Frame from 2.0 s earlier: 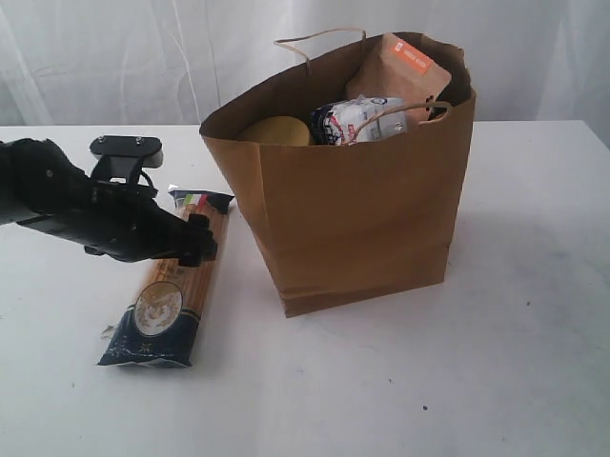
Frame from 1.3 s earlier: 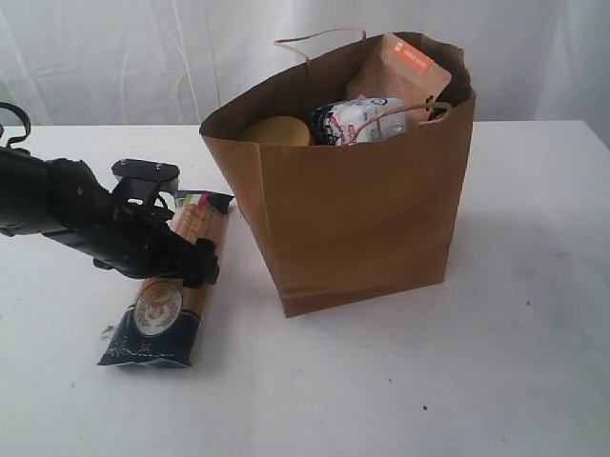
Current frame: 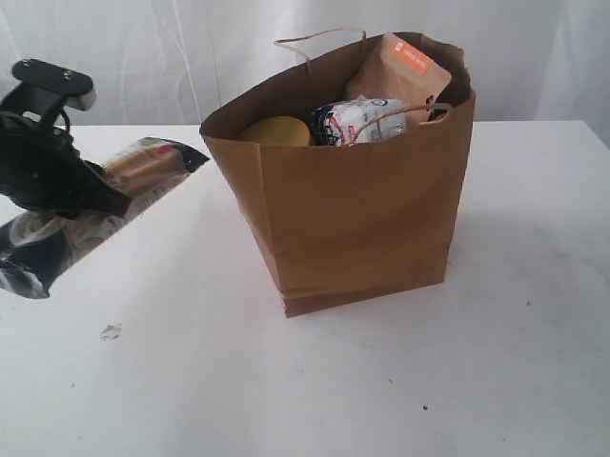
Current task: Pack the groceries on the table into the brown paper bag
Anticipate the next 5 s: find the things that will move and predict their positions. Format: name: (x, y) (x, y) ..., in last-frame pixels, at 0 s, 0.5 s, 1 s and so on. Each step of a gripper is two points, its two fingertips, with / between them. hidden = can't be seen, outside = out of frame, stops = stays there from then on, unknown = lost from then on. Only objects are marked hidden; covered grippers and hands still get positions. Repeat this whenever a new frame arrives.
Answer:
spaghetti packet with dark blue ends: (93, 213) (82, 269) (71, 324) (70, 352) (75, 363) (76, 368) (76, 368) (75, 344) (73, 305) (71, 267) (22, 167)
robot's left gripper: (86, 189)/(120, 197) (26, 181)/(66, 189) (33, 294)/(70, 301) (47, 355)/(79, 363) (54, 304)/(130, 313) (84, 266)/(155, 275) (90, 298)/(158, 307) (96, 298)/(164, 305) (113, 297)/(151, 302) (79, 160)/(118, 166) outside/(18, 49)

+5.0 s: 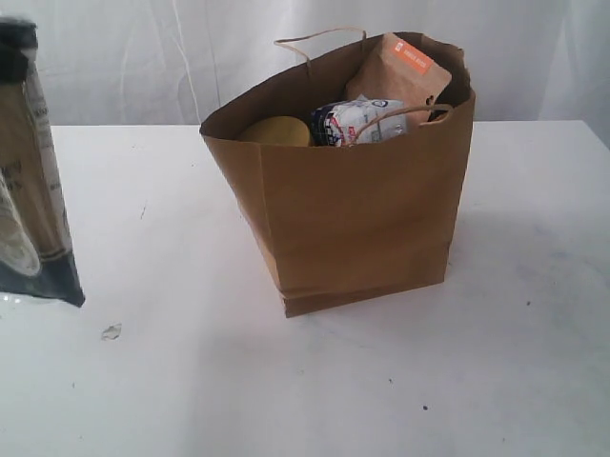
spaghetti packet with dark blue ends: (22, 167) (38, 24) (166, 18) (287, 15) (363, 11) (418, 12) (439, 16) (429, 17) (430, 20) (442, 27) (437, 43)
brown pouch with orange label: (393, 93) (393, 93) (393, 93) (393, 93) (393, 93) (393, 93) (392, 94) (389, 94) (386, 98) (383, 102) (380, 104)
robot's left gripper: outside/(18, 49) outside outside outside outside outside outside outside outside outside outside

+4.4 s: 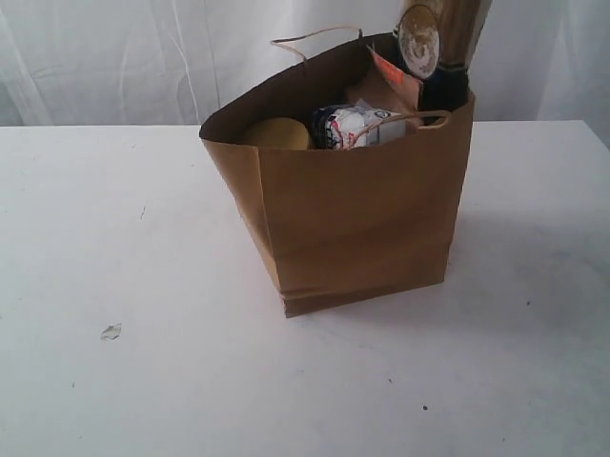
spaghetti packet with dark blue ends: (443, 24) (438, 40) (434, 56) (429, 71) (413, 80) (388, 86) (374, 88) (381, 86) stops
brown pouch with orange label: (383, 102) (381, 103) (379, 105) (376, 107) (371, 111) (365, 115) stops
robot's left gripper: outside outside outside outside (356, 11)/(396, 25) (301, 59)/(339, 70) (281, 58)/(332, 74) (279, 31)/(340, 48) (274, 6)/(337, 24) (279, 15)/(341, 33) (280, 16)/(342, 33)

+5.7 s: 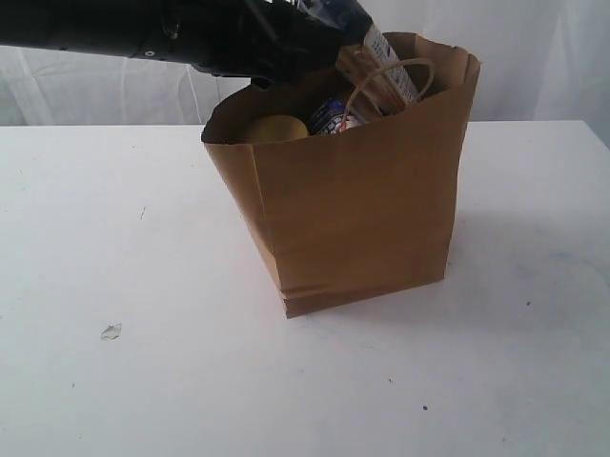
robot's left gripper: (280, 16)/(342, 33) (282, 21)/(344, 36) (285, 26)/(346, 41) (284, 25)/(346, 40) (284, 25)/(346, 40) (285, 26)/(346, 41) (250, 90)/(304, 121) (221, 66)/(280, 95) (221, 68)/(280, 95) outside outside
robot's right gripper: outside outside (482, 20)/(539, 34) (430, 62)/(479, 70) (415, 88)/(435, 89) (437, 93)/(440, 92) (439, 93)/(443, 92) (431, 76)/(461, 73) (426, 61)/(470, 59) outside outside

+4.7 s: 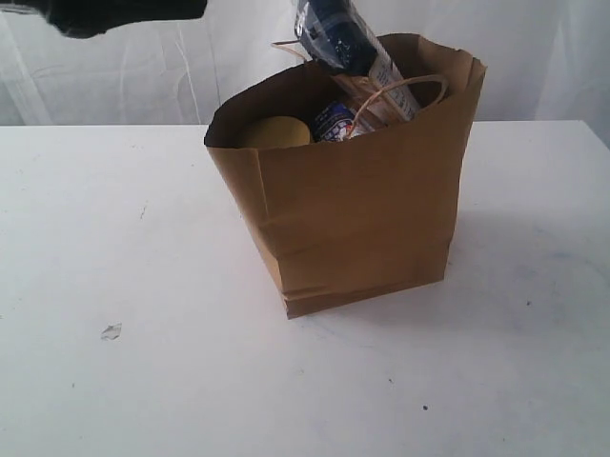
robot's left gripper: outside outside outside outside outside outside outside outside outside outside (10, 284)/(14, 287)

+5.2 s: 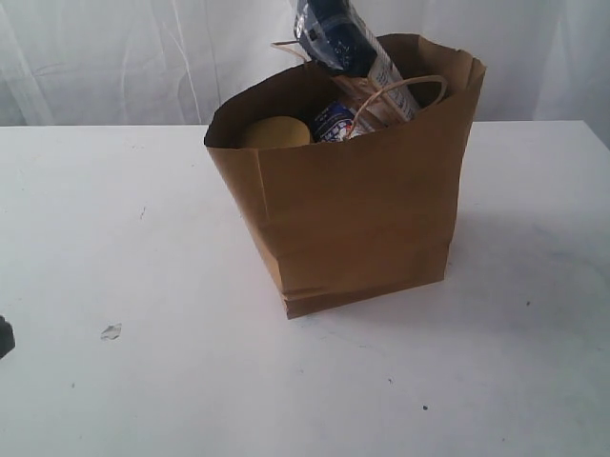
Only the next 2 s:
robot's left gripper: (1, 330)/(5, 333) outside outside outside outside

